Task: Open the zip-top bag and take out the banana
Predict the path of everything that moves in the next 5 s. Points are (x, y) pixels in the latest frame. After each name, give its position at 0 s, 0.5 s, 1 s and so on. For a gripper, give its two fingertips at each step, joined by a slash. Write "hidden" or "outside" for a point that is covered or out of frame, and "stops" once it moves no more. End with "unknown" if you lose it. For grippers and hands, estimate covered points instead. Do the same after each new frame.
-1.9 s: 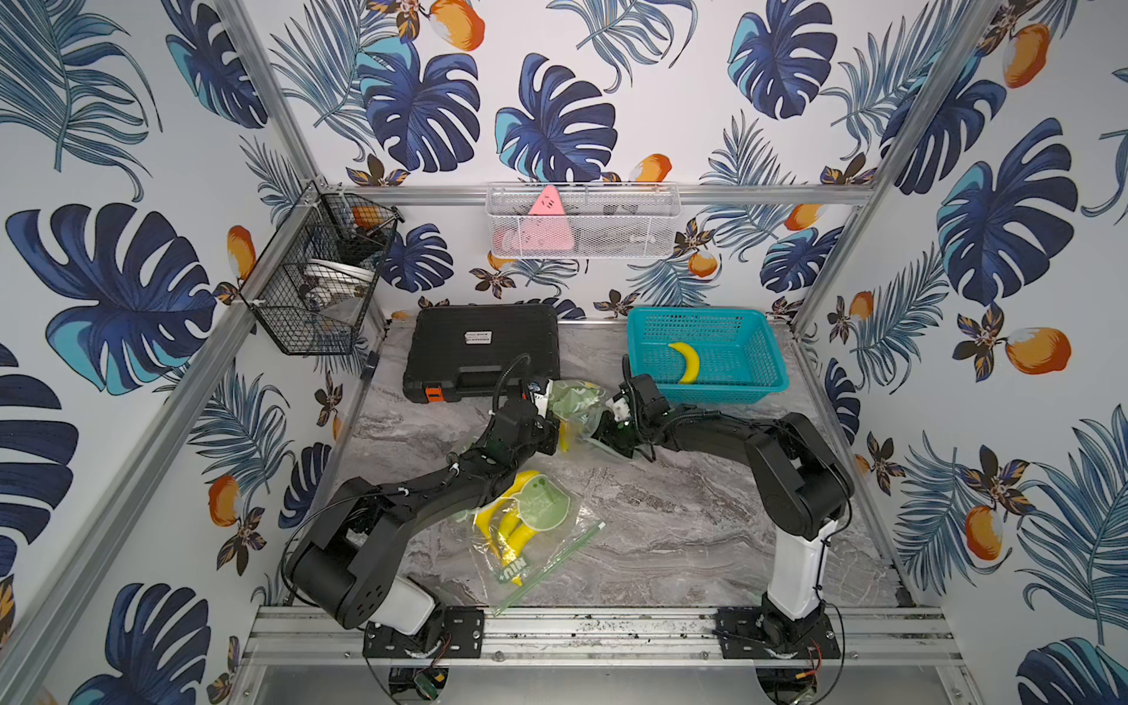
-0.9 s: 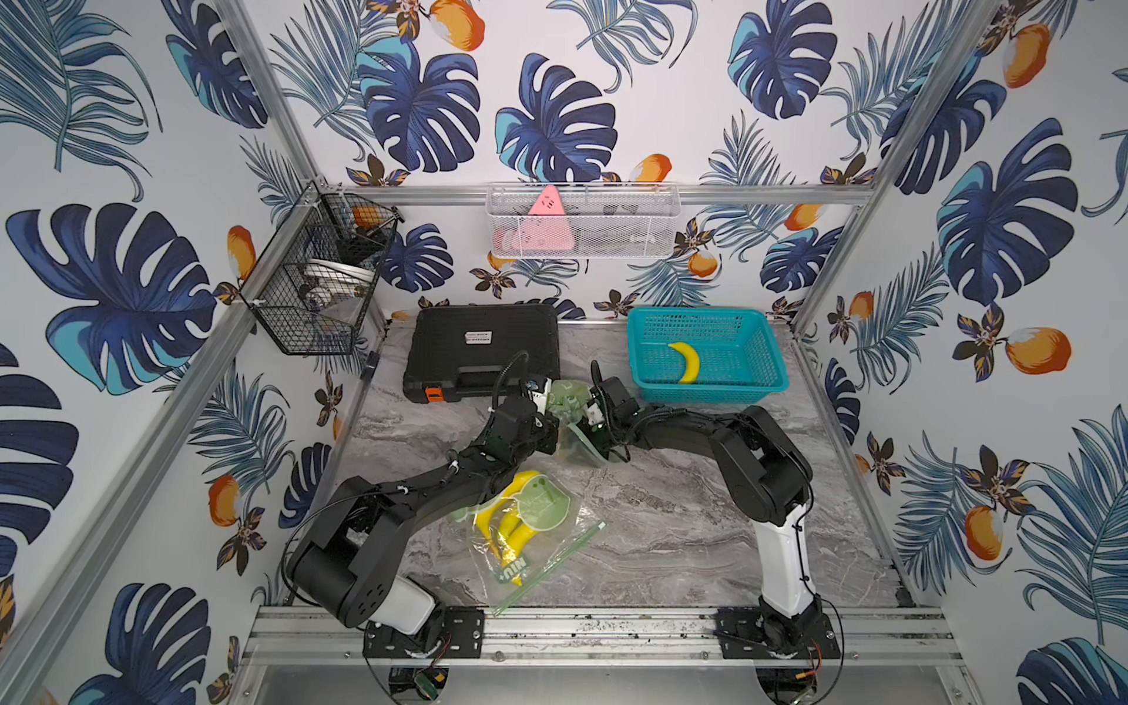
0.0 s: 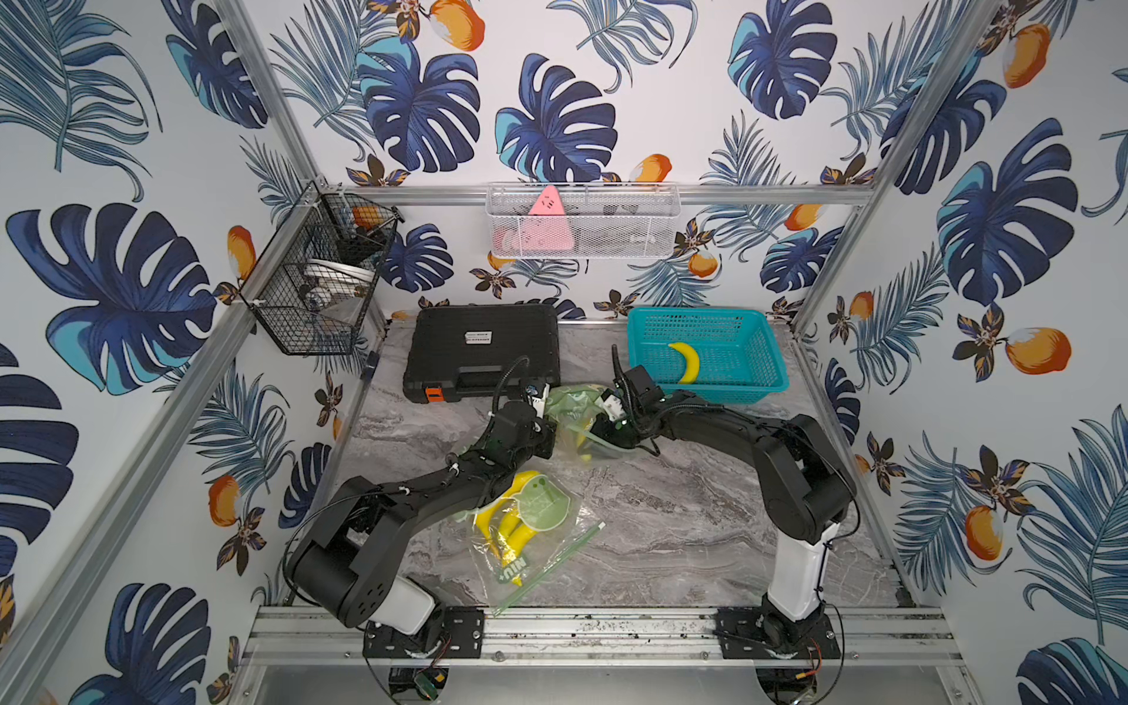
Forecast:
clear zip-top bag with green print: (582, 421) (590, 419) (598, 421) (607, 422) (616, 419) (627, 412) stops
single yellow banana: (576, 428) (601, 423) (615, 427) (629, 432) (636, 431) (642, 420) (647, 416) (641, 434) (669, 406) (697, 382) (711, 380)
bunch of small yellow bananas: (564, 414) (576, 419) (585, 414) (594, 409) (602, 409) (608, 409) (617, 421) (603, 420) (596, 416) stops
robot's right gripper: (579, 452)/(585, 455) (604, 442)/(609, 446) (623, 453)/(626, 458) (634, 442)/(637, 446) (628, 450)/(633, 453) (640, 433)/(647, 436) (646, 426)/(653, 428) (649, 447)/(653, 451) (684, 432)/(685, 435) (706, 365)/(711, 370) (709, 351)/(729, 369)

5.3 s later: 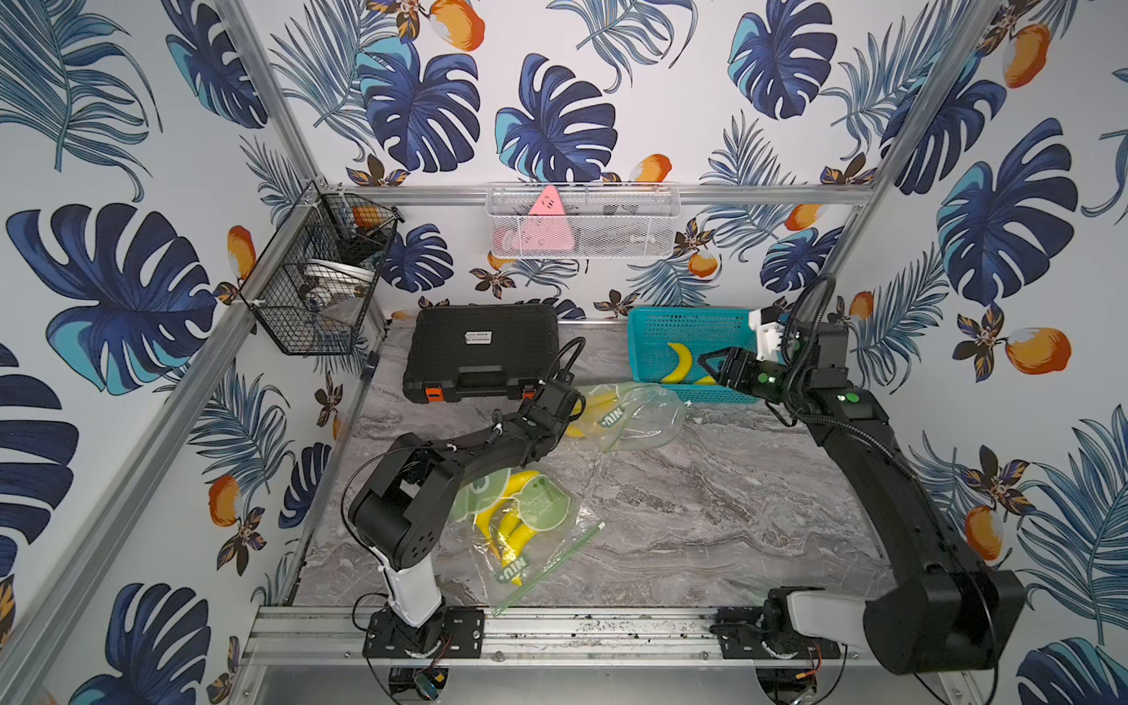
clear zip-top bag with green print: (626, 416) (619, 416) (611, 418) (603, 421) (598, 422) (595, 422) (596, 422) (592, 427) (582, 427) stops
bunch of small yellow bananas: (592, 414) (593, 413) (590, 415) (584, 421) (583, 426) (581, 427) (580, 427) (578, 427) (576, 428) (576, 434) hidden
robot's left gripper: (540, 412)/(541, 412) (542, 406)/(542, 406) (549, 403)/(549, 403) (554, 403)/(554, 403) (559, 405)/(559, 405) (557, 413)/(557, 413) (561, 414)/(561, 414) (543, 408)/(562, 416) (557, 423)/(577, 438) (578, 437)/(593, 452) (581, 439)/(588, 445)
robot's right gripper: (699, 360)/(718, 367) (637, 430)/(653, 428) (621, 436)/(640, 435) (608, 433)/(629, 436) (592, 439)/(612, 445) (581, 436)/(598, 442) (593, 447)/(610, 452) (596, 431)/(612, 435) (593, 431)/(611, 435) stops

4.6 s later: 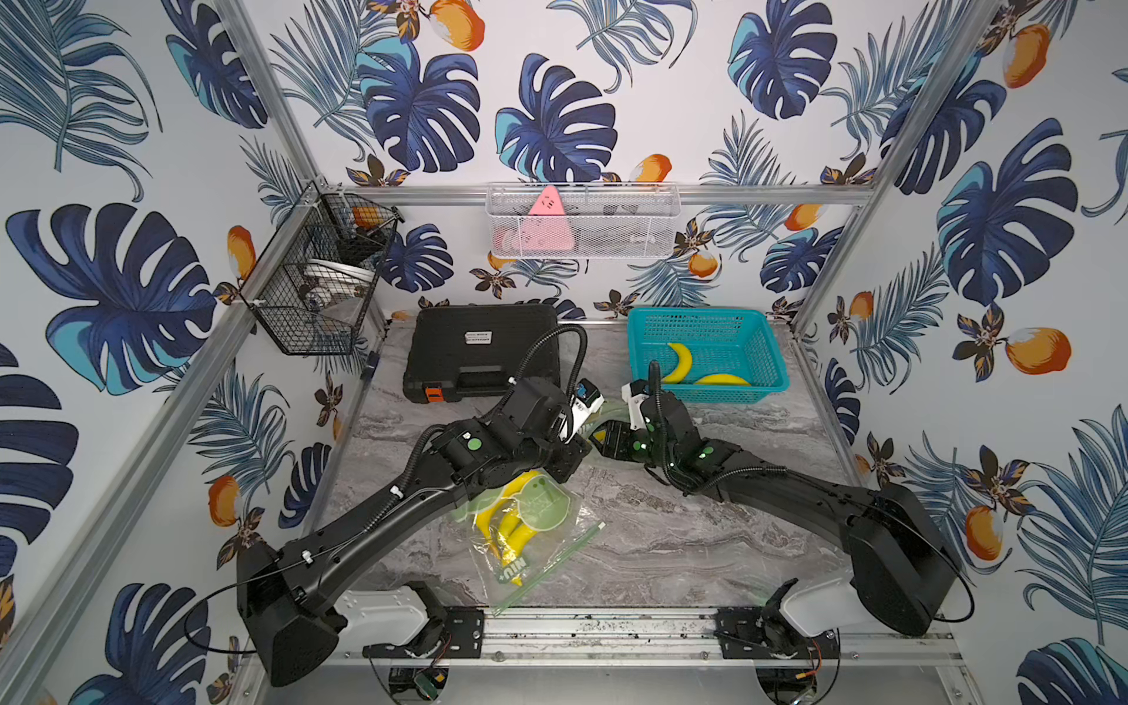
clear zip-top bag with green print: (578, 430) (574, 432) (569, 433) (562, 436) (558, 440) (559, 444) (564, 448) (563, 456) (561, 462) stops
bunch of small yellow bananas: (576, 435) hidden hidden hidden hidden hidden (551, 454) (557, 460) (562, 461) (564, 456) (567, 451)
clear zip-top bag with green print: (518, 520) (517, 521) (517, 523) (512, 533) (507, 543) stops
robot's left gripper: (580, 440)/(591, 450) (584, 443)/(588, 446) (584, 439)/(585, 439) (589, 438)/(589, 438) (542, 412)/(588, 433) (490, 422)/(519, 425) (513, 447)/(530, 447) (552, 441)/(566, 440) (524, 427)/(543, 424) (508, 442)/(528, 437) (517, 446)/(534, 439)
robot's right gripper: (588, 434)/(607, 437) (587, 435)/(606, 438) (571, 435)/(596, 438) (533, 439)/(560, 437) (535, 482)/(557, 473) (572, 453)/(594, 451) (578, 455)/(599, 452) (562, 474)/(582, 465) (557, 490)/(580, 476) (556, 488)/(581, 471) (534, 476)/(558, 459)

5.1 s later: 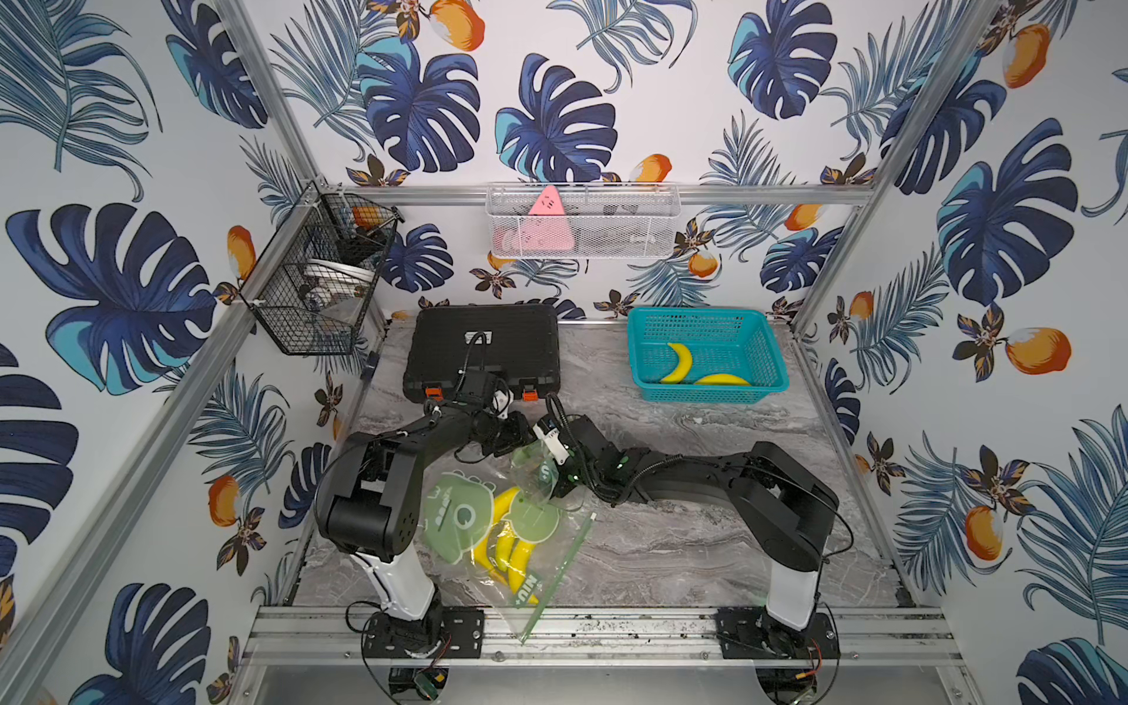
clear zip-top bag with green print: (552, 464) (554, 461) (560, 461) (566, 460) (567, 457) (567, 456) (569, 452) (572, 451) stops
bunch of small yellow bananas: (567, 449) (579, 437) (589, 429) (581, 440) (580, 445) (590, 436) (596, 428) hidden hidden (583, 441) (587, 439)
robot's left gripper: (523, 445)/(538, 439) (533, 442)/(534, 442) (539, 441)/(539, 441) (540, 436)/(541, 436) (544, 433)/(545, 433) (550, 435)/(551, 435) (549, 427)/(550, 427) (553, 429)/(554, 429) (548, 418)/(548, 418) stops
robot's right gripper: (529, 477)/(554, 460) (518, 477)/(540, 459) (544, 467)/(555, 458) (577, 464)/(583, 460) (568, 472)/(583, 461) (547, 469)/(567, 455) (546, 455)/(556, 449) (566, 455)/(570, 453) (600, 446)/(602, 444) (581, 463)/(593, 455) (581, 472)/(597, 461)

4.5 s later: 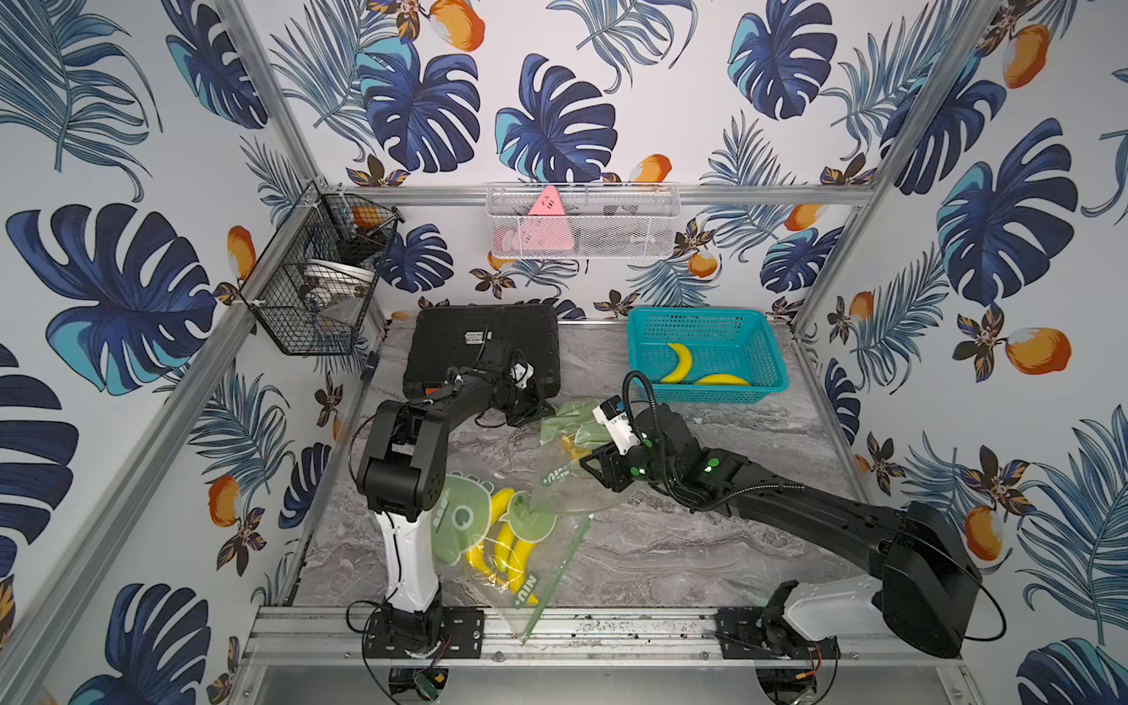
clear zip-top bag with green print: (580, 453) (580, 454) (580, 454) (581, 454) (583, 452) (584, 449) (578, 444) (578, 441) (601, 427) (610, 460) (672, 474)
bunch of small yellow bananas: (583, 441) (587, 439) (590, 437) (591, 436) (590, 439) (590, 439) (596, 441) (594, 456) (665, 381) (721, 344) (726, 352)
robot's left gripper: (554, 412)/(554, 411) (555, 413)/(555, 413) (555, 413)/(556, 413) (554, 415)/(554, 414) (553, 418)/(554, 418) (554, 418)/(554, 418) (554, 418)/(554, 417) (549, 404)/(550, 404) (551, 386)/(551, 386) (568, 396)/(568, 396) (647, 406)/(647, 406)
robot's right gripper: (581, 463)/(593, 455) (581, 472)/(597, 461) (605, 497)/(623, 481) (572, 501)/(600, 482) (571, 478)/(601, 465) (572, 455)/(603, 445) (563, 444)/(580, 438) (591, 450)/(597, 446) (666, 380)/(673, 377) (713, 326)/(720, 328) (724, 309)/(753, 317)

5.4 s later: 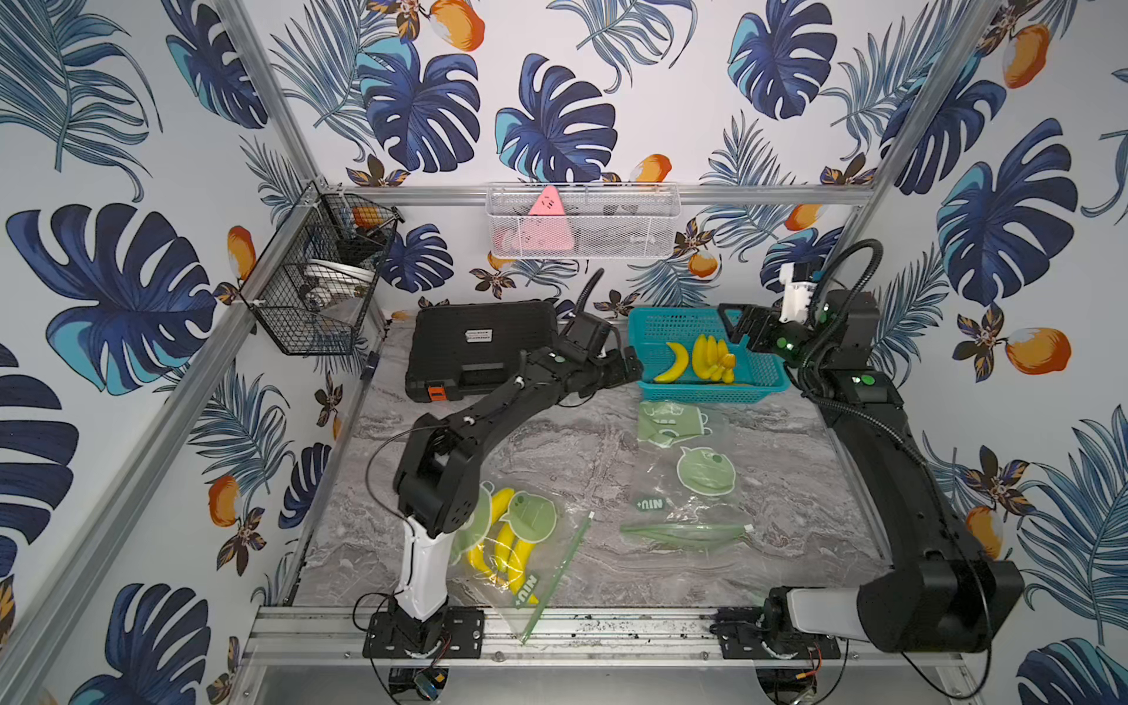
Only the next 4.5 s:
clear zip-top bag with green print: (504, 543) (504, 543) (504, 543) (515, 529) (518, 506) (524, 489) (532, 472) stops
bunch of large yellow bananas: (500, 543) (500, 543) (500, 543) (513, 527) (520, 513) (528, 501) (536, 485) (537, 475) stops
robot's left gripper: (603, 379)/(641, 366) (424, 435)/(476, 427) (416, 536)/(465, 510) (459, 522)/(498, 494) (470, 507)/(499, 484) (492, 475)/(517, 456) (495, 464)/(519, 447) (503, 452)/(526, 436) stops
robot's right gripper: (718, 308)/(752, 312) (562, 493)/(585, 471) (575, 529)/(596, 506) (581, 523)/(603, 503) (579, 519)/(595, 507) (578, 522)/(598, 513) (589, 501)/(613, 492) (568, 507)/(590, 483) (556, 521)/(571, 496) (557, 500)/(561, 496)

